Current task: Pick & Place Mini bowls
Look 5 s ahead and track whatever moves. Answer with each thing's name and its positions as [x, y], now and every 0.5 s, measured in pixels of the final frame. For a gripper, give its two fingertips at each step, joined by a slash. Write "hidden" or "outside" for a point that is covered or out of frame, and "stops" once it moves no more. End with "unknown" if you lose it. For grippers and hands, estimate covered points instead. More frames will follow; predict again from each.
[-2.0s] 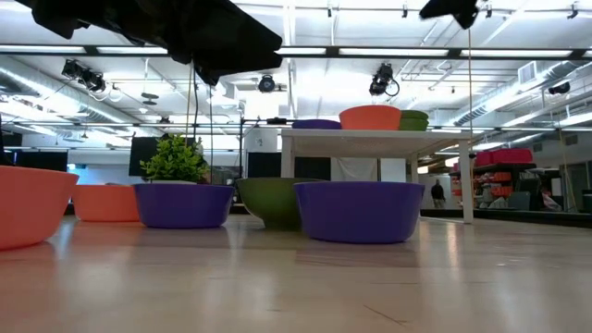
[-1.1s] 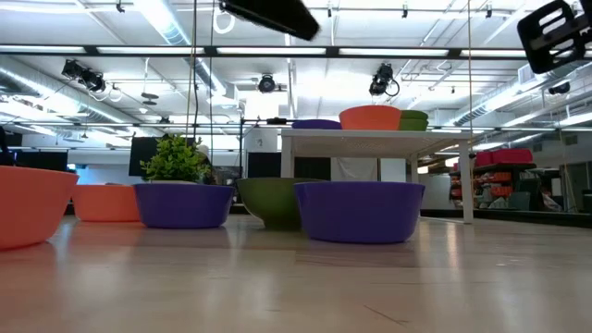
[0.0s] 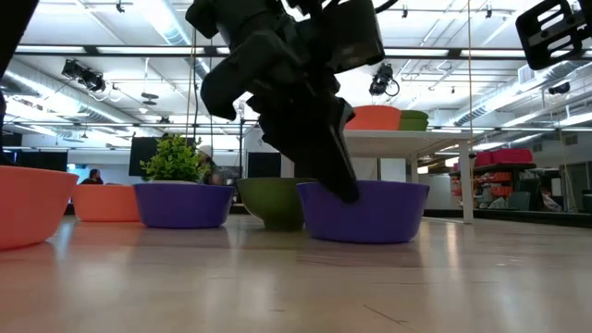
purple bowl: [363, 211] [348, 8] [322, 70] [323, 110] [314, 120] [314, 120] stops
robot's left gripper: [353, 200]/[353, 200] outside [334, 55]/[334, 55] [333, 102]/[333, 102] [325, 111]/[325, 111] [324, 111]/[325, 111] [325, 105]/[328, 105] [305, 57]/[305, 57] [231, 81]/[231, 81] [110, 156]/[111, 155] [113, 172]/[104, 173]
robot's right gripper: outside outside outside outside outside outside outside outside outside outside [555, 1]/[553, 3]

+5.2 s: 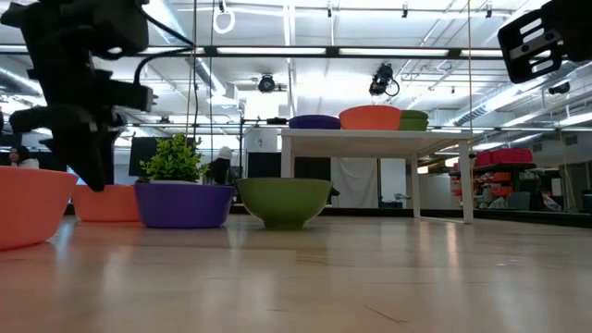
orange bowl: [110, 203] [183, 143] [255, 83] [344, 70] [379, 63] [408, 54] [434, 99] [384, 47] [369, 81] [372, 106] [373, 110]
robot's left gripper: [110, 185]/[101, 190] [106, 202]/[105, 202] [207, 73]/[206, 73] [320, 68]/[320, 68] [340, 48]/[338, 48] [360, 52]/[351, 52] [305, 59]/[290, 54] [279, 129]/[281, 127] [284, 119]/[287, 114] stops
robot's right gripper: outside outside outside outside [478, 5]/[426, 25] [478, 9]/[474, 11] [492, 76]/[492, 76] [394, 5]/[394, 5] [368, 81]/[368, 81] [372, 103]/[372, 103] [370, 100]/[370, 101]

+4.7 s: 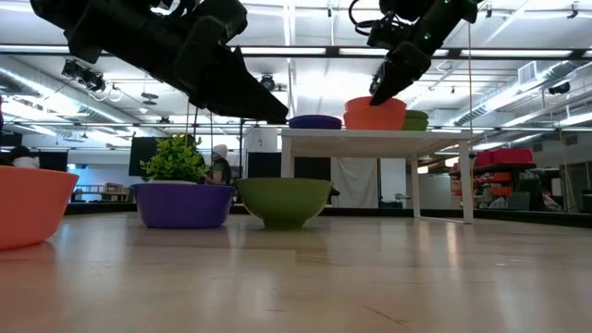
orange bowl: [15, 207] [15, 207] [15, 207] [15, 207] [15, 207] [15, 207] [15, 207] [15, 207] [15, 207] [15, 207] [63, 179]
robot's left gripper: [284, 118]/[288, 113] [284, 119]/[287, 115] [284, 119]/[287, 114] [284, 119]/[287, 114] [284, 119]/[287, 114] [268, 70]/[262, 71] [122, 101]/[104, 98] [92, 100]/[43, 76] [103, 154]/[32, 147] [98, 198]/[38, 195] [113, 187]/[112, 187]
robot's right gripper: [373, 104]/[372, 104] [368, 91]/[366, 93] [373, 91]/[372, 93] [370, 93]/[370, 95] [382, 8]/[378, 17] outside [546, 32]/[542, 34] [548, 29]/[541, 33] [548, 30]/[541, 34] [548, 30]/[541, 35] outside/[535, 5]

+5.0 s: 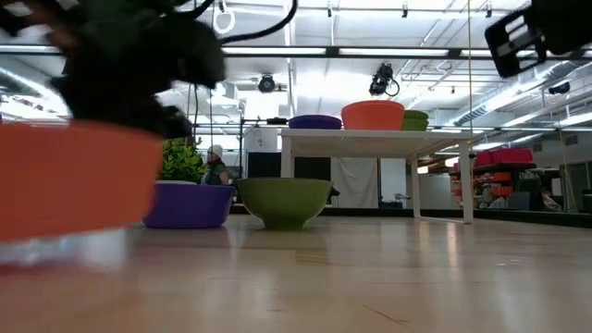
orange bowl: [63, 179] [179, 147] [295, 115] [344, 104] [377, 99] [410, 93] [377, 32] [373, 72] [370, 105] [373, 113] [373, 113]
robot's left gripper: [113, 187]/[112, 187] [293, 118]/[293, 117] [295, 131]/[296, 130] [300, 127]/[300, 127] [332, 92]/[338, 77] [296, 85]/[305, 71] [305, 86]/[312, 67] [305, 84]/[313, 66] [304, 86]/[312, 68] [303, 87]/[311, 70] [302, 90]/[310, 73]
robot's right gripper: outside/[535, 5] outside [369, 40]/[340, 48] [361, 84]/[353, 85] [370, 98]/[370, 98] [463, 59]/[463, 59] [380, 13]/[380, 13] [367, 74]/[367, 74] [367, 92]/[367, 92] [370, 92]/[369, 95] [383, 36]/[380, 46]

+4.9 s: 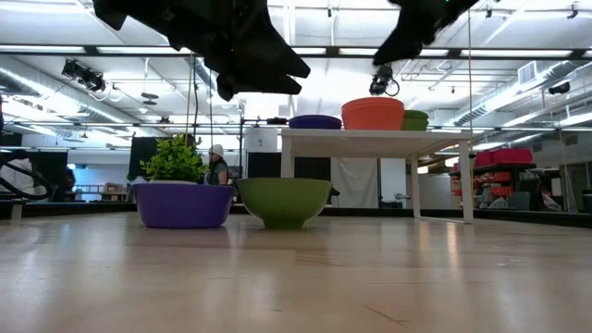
green bowl: [283, 202] [283, 202] [283, 202] [330, 158] [377, 115] [424, 72] [403, 76] [401, 98] [405, 113] stops
robot's right gripper: [376, 55]/[375, 62] outside [362, 96]/[348, 100] [319, 185]/[306, 177] [323, 192]/[321, 192] [476, 57]/[474, 57] [393, 33]/[393, 33] [398, 97]/[398, 97] [404, 107]/[404, 107] [398, 113]/[398, 113] [398, 105]/[399, 102]

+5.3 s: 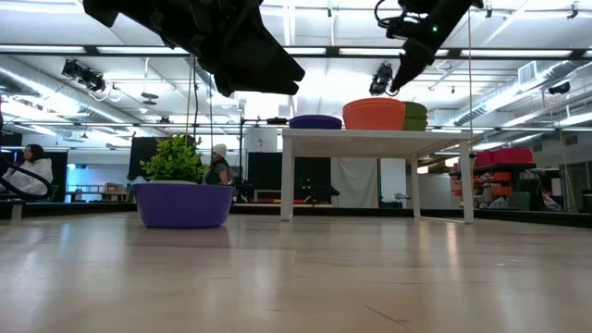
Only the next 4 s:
robot's right gripper: [393, 89]/[395, 88] [378, 93]/[379, 93] [388, 103]/[388, 103] [396, 101]/[396, 101] [427, 102]/[427, 102] [429, 107]/[429, 107] [429, 74]/[429, 74] [545, 28]/[545, 28] outside

